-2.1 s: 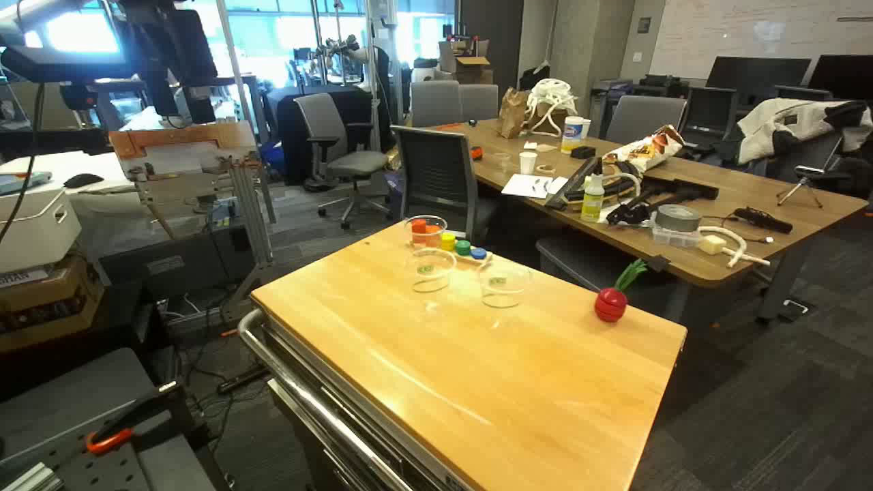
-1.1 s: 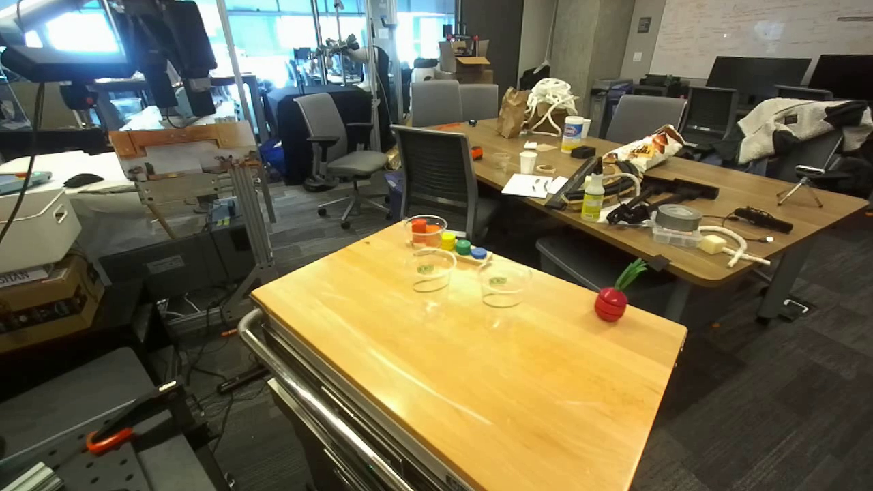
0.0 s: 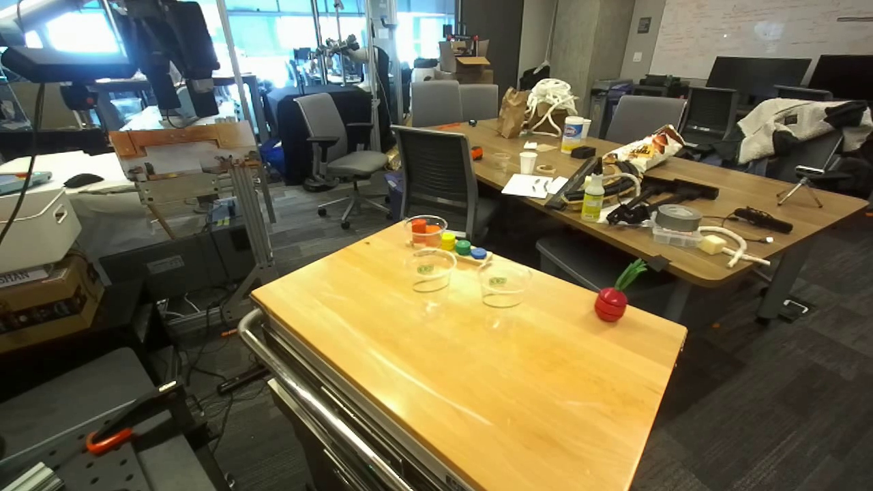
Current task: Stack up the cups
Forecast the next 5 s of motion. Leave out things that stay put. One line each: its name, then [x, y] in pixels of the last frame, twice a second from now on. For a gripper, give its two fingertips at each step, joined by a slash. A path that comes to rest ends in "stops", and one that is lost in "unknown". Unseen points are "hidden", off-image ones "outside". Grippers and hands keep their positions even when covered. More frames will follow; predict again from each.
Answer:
clear plastic cup: [432, 281] [432, 281] [432, 281] [432, 281] [432, 281] [431, 283] [426, 288] [424, 283] [424, 272] [433, 220] [456, 164]
gripper: [210, 114]/[174, 109] [292, 96]/[255, 90] [400, 144]/[363, 131] [453, 222]/[419, 204] [461, 277]/[429, 254] [458, 297]/[426, 273] [453, 306]/[433, 290] [439, 283]/[436, 280] [437, 276]/[434, 273] [446, 215]/[444, 213] [470, 152]/[468, 150]

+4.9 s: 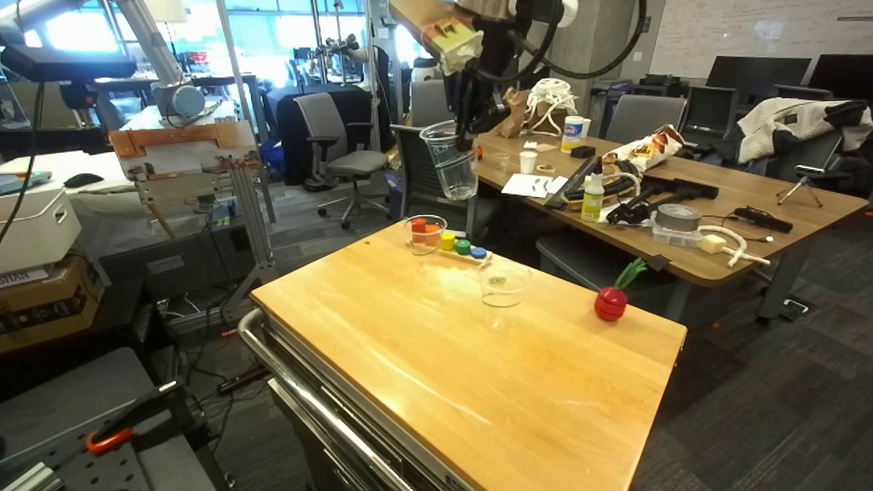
clear plastic cup: [452, 160] [486, 189] [494, 229] [500, 269] [503, 289] stops
gripper: [463, 153]/[461, 150] [500, 185]/[497, 182] [513, 235]/[511, 232] [521, 258]/[519, 253] [523, 269]/[508, 244] [505, 236]/[475, 204] [443, 217]/[413, 198] [433, 237]/[406, 218] [434, 238]/[410, 217] [441, 249]/[420, 230] [438, 253]/[431, 246]

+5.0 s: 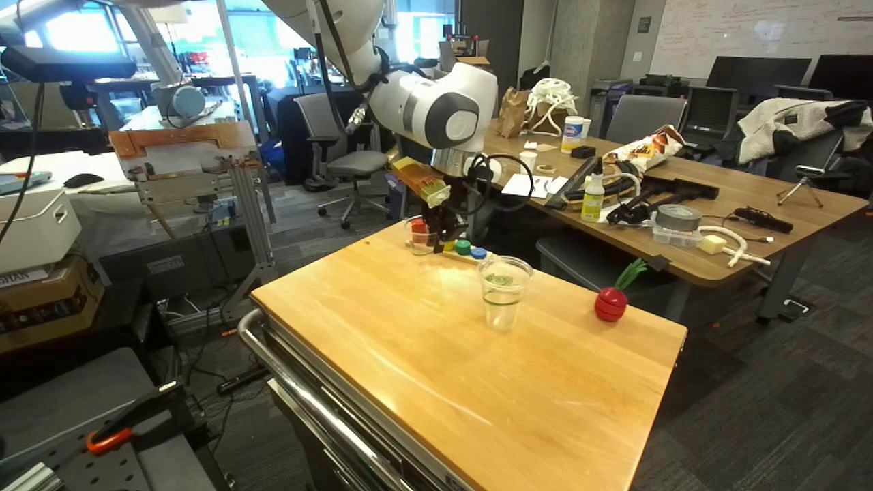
clear plastic cup: [424, 244] [431, 243] [456, 203] [482, 164] [489, 190] [496, 216] [494, 235] [498, 261] [502, 279] stops
gripper: [438, 253]/[431, 246] [442, 244]/[441, 243] [458, 216]/[457, 215] [497, 163]/[496, 161] [508, 188]/[507, 187] [508, 226]/[507, 224] [504, 243]/[503, 241] [508, 261]/[505, 255] [519, 269]/[501, 239] [505, 258]/[469, 224] [472, 214]/[431, 193]

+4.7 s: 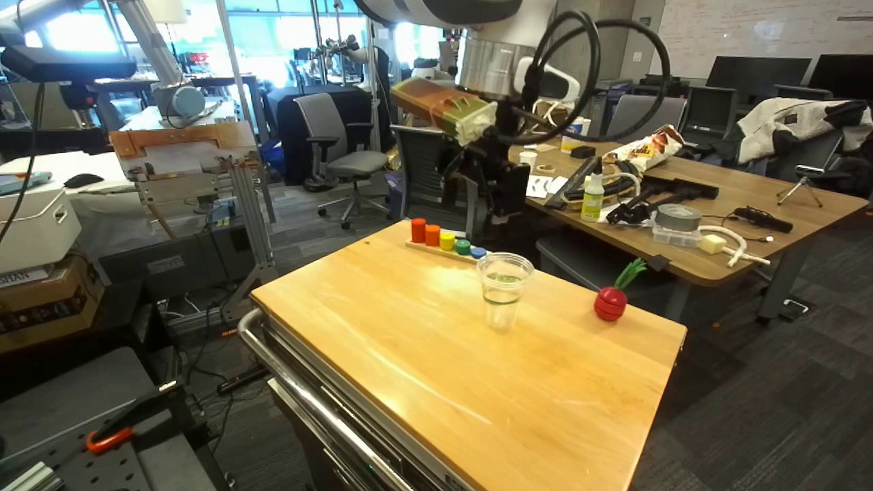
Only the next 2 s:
gripper: [490, 238]/[450, 211] [454, 201]/[412, 182] stops

